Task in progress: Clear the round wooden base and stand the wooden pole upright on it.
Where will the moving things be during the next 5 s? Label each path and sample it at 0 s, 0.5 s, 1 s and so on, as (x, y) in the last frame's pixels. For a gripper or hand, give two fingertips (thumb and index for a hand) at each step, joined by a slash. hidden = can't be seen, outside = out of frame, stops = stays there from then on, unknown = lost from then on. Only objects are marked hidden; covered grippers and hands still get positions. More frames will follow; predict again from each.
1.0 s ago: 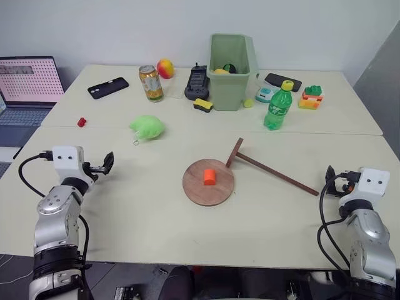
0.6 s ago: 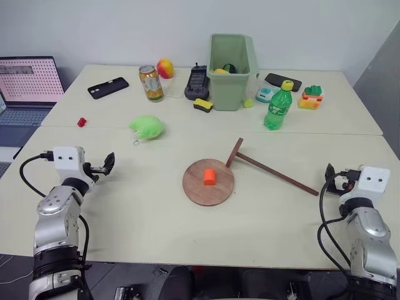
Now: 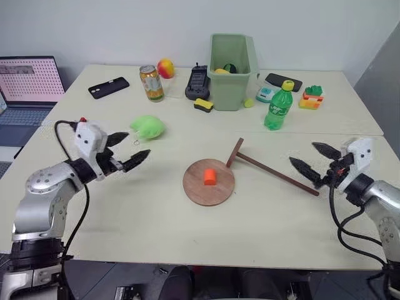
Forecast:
orange block: (209, 177) (209, 177) (209, 177) (208, 173) (177, 122) (71, 136) (101, 142) stops
wooden pole with disc top: (264, 167) (264, 167) (264, 167) (264, 167) (261, 167) (272, 169) (264, 166) stops
left gripper: (129, 133)/(151, 150) (203, 159)/(204, 187) (210, 164)/(210, 190) (210, 166)/(211, 183) (177, 118)/(184, 127) (64, 136)/(80, 134) (93, 142)/(109, 141) (70, 129)/(109, 130) (173, 141)/(185, 169) (193, 156)/(202, 186) (195, 157)/(206, 187)
right gripper: (289, 157)/(311, 143) (251, 206)/(260, 176) (249, 207)/(262, 179) (245, 202)/(259, 174) (234, 194)/(244, 163) (224, 186)/(232, 154) (224, 183)/(234, 153) (223, 184)/(234, 154) (248, 156)/(256, 134) (245, 162)/(254, 148) (243, 169)/(251, 156)

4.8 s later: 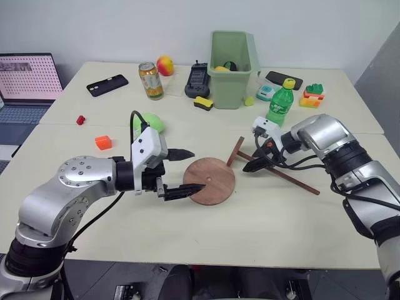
wooden pole with disc top: (264, 166) (262, 168) (257, 159) (230, 106) (215, 97) (211, 106) (210, 108) (207, 117) (203, 127) stops
left gripper: (195, 155)/(206, 185) (195, 159)/(207, 189) (193, 160)/(207, 190) (170, 171)/(188, 196) (161, 187)/(180, 210) (164, 185)/(184, 207) (164, 183)/(185, 205) (165, 183)/(185, 205) (164, 182)/(184, 204) (160, 175)/(180, 197) (152, 172)/(170, 193)
right gripper: (242, 170)/(252, 156) (243, 168)/(250, 157) (240, 155)/(245, 148) (214, 103)/(220, 97) (201, 98)/(209, 93) (198, 107)/(205, 101) (198, 110)/(203, 104) (197, 124)/(202, 118) (197, 148)/(205, 139) (207, 174)/(216, 158) (226, 197)/(234, 173)
human hand: outside outside outside outside outside outside (32, 121)/(43, 115) (36, 115)/(48, 113) (33, 111)/(47, 112) (16, 114)/(26, 115) (3, 112)/(9, 112)

